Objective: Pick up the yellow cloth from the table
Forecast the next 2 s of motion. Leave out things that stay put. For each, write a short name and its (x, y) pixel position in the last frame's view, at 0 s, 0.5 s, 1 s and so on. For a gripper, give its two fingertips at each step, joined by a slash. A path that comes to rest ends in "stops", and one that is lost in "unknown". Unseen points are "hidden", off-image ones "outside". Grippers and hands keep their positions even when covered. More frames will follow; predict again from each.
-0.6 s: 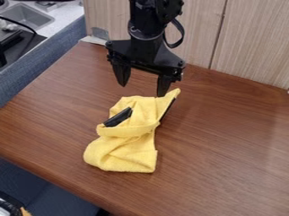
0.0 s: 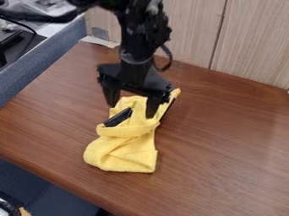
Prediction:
yellow cloth: (131, 134) (131, 134) (133, 125) (131, 102) (115, 88)
black robot gripper: (112, 107)/(149, 118) (105, 137)/(139, 143) (107, 135)/(139, 136) (106, 114)/(137, 110) (91, 100)/(120, 95)

